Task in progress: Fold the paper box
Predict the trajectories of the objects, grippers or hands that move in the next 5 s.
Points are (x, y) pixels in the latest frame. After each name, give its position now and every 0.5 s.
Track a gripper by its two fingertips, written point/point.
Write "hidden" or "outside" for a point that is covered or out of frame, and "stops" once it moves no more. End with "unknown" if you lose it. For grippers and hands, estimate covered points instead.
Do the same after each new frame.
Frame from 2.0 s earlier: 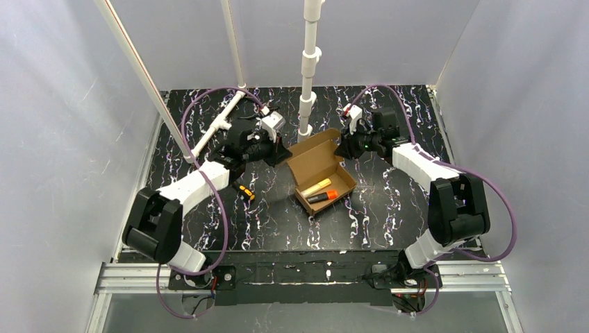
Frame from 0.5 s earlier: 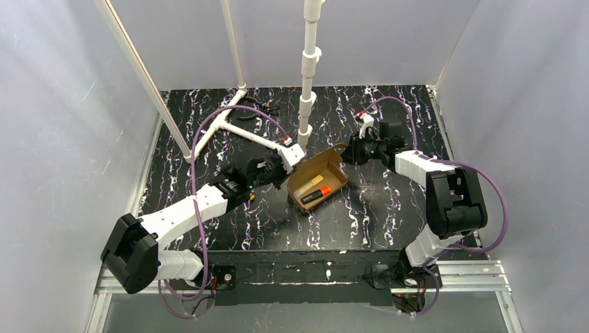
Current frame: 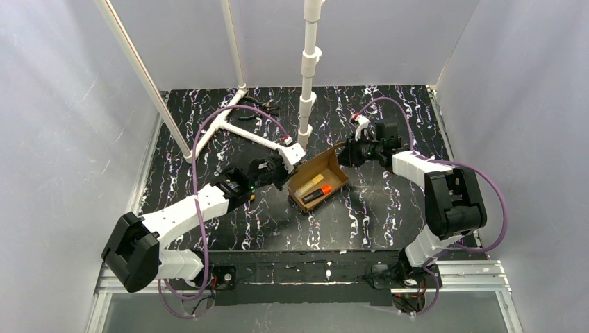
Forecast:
robot's left gripper: (298, 170)/(299, 171) (299, 170)/(300, 172) (301, 169)/(302, 170) (298, 169)/(299, 170) (299, 168)/(300, 170) (301, 167)/(302, 169) (294, 161)/(302, 172) (271, 177)/(277, 179) (288, 184)/(293, 185) (295, 182)/(300, 182) (284, 194)/(288, 195)
robot's right gripper: (334, 160)/(337, 159) (338, 163)/(341, 161) (340, 168)/(343, 166) (342, 167)/(348, 164) (350, 157)/(360, 136) (330, 159)/(326, 143) (330, 158)/(329, 154) (330, 157)/(329, 155) (330, 158)/(329, 155) (330, 160)/(329, 157) (332, 166)/(331, 164)

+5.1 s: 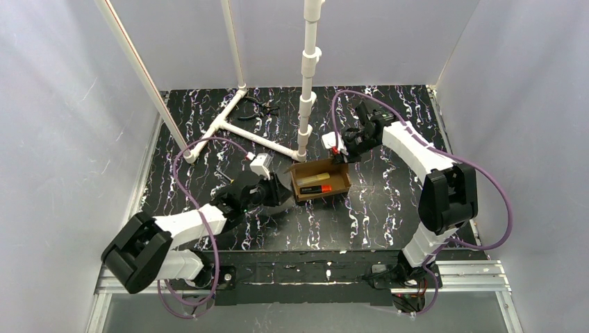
robot's left gripper: (287, 191)/(292, 192) (268, 190)/(277, 189) (284, 176)/(293, 176) (293, 193)/(297, 193) (289, 186)/(295, 186) (290, 180)/(300, 181) (286, 187)/(299, 187) (277, 183)/(295, 179) (280, 188)/(296, 184) (278, 189)/(297, 183) (284, 186)/(301, 177)
robot's right gripper: (331, 164)/(330, 162) (335, 189)/(331, 179) (339, 205)/(331, 187) (338, 210)/(333, 194) (336, 203)/(334, 187) (337, 207)/(336, 195) (337, 211)/(335, 197) (337, 213)/(334, 199) (323, 196)/(322, 190) (322, 192)/(322, 189) (329, 195)/(329, 193)

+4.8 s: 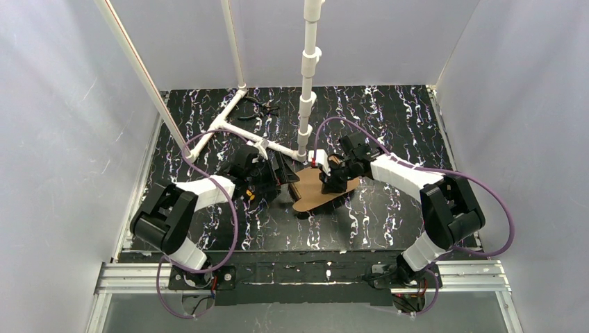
brown cardboard box: (322, 186) (320, 180) (321, 179) (322, 179) (322, 178) (324, 179) (326, 184) (326, 183) (323, 180) (317, 174) (306, 172)
robot's left gripper: (281, 186)/(299, 178) (287, 184)/(303, 176) (281, 183)/(298, 177) (278, 183)/(295, 176) (283, 180)/(299, 175) (287, 179)/(302, 174) (295, 181)/(309, 177) (304, 185)/(314, 182) (305, 186)/(311, 185) (291, 176)/(301, 180) (281, 172)/(291, 184)
robot's right gripper: (323, 191)/(323, 189) (332, 198)/(332, 196) (331, 198)/(330, 196) (325, 173)/(326, 171) (329, 176)/(329, 174) (332, 177)/(333, 175) (335, 181)/(336, 179) (336, 184)/(336, 182) (335, 192)/(337, 185) (368, 162)/(374, 149) (374, 159)/(382, 149)

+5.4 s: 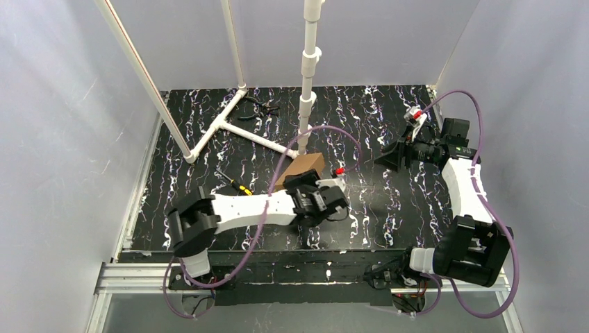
brown cardboard box: (300, 179) (315, 192) (320, 194) (323, 195) (325, 197) (326, 197) (334, 198) (347, 198) (348, 199) (346, 200) (344, 203)
robot's left gripper: (287, 176)/(294, 187) (312, 193)/(317, 202) (308, 203)/(324, 221) (312, 218)/(333, 240) (301, 198)/(313, 201) (313, 198)/(316, 198) (328, 202)/(330, 202) (340, 202)/(342, 202) (346, 208)/(348, 208) (327, 212)/(338, 210) (277, 200)/(297, 197)
robot's right gripper: (374, 159)/(382, 149) (374, 160)/(382, 151) (374, 161)/(382, 151) (375, 163)/(383, 154) (349, 192)/(350, 189) (347, 197)/(349, 195) (354, 184)/(364, 179) (354, 184)/(364, 182) (341, 183)/(347, 178) (348, 170)/(360, 157) (330, 207)/(334, 185)

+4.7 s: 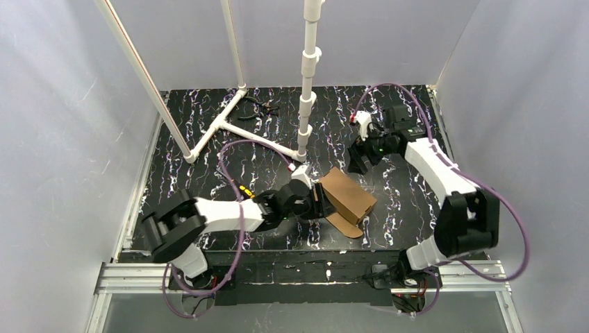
robot's left gripper: (324, 210)/(336, 209) (277, 201)/(296, 198) (289, 199)/(300, 198) (303, 193)/(310, 192) (305, 192)/(308, 192) (311, 196)/(313, 196) stops
robot's right gripper: (348, 170)/(360, 155) (330, 206)/(334, 186) (332, 197)/(335, 186) (332, 196)/(334, 187) (331, 197)/(334, 187) (331, 198)/(333, 188) (331, 197)/(333, 187) stops

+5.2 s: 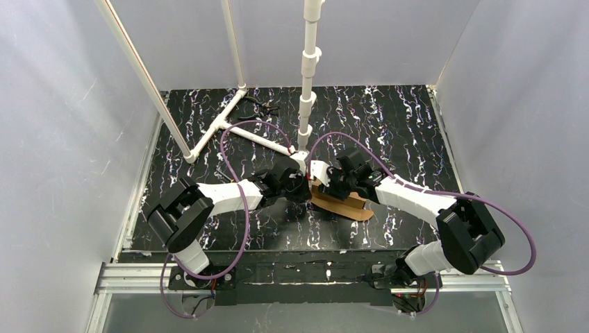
robot's left gripper: (311, 196)/(312, 196) (315, 189)/(319, 189) (294, 195)/(307, 195) (297, 203)/(308, 202) (304, 208)/(309, 207) (309, 204)/(311, 204) stops

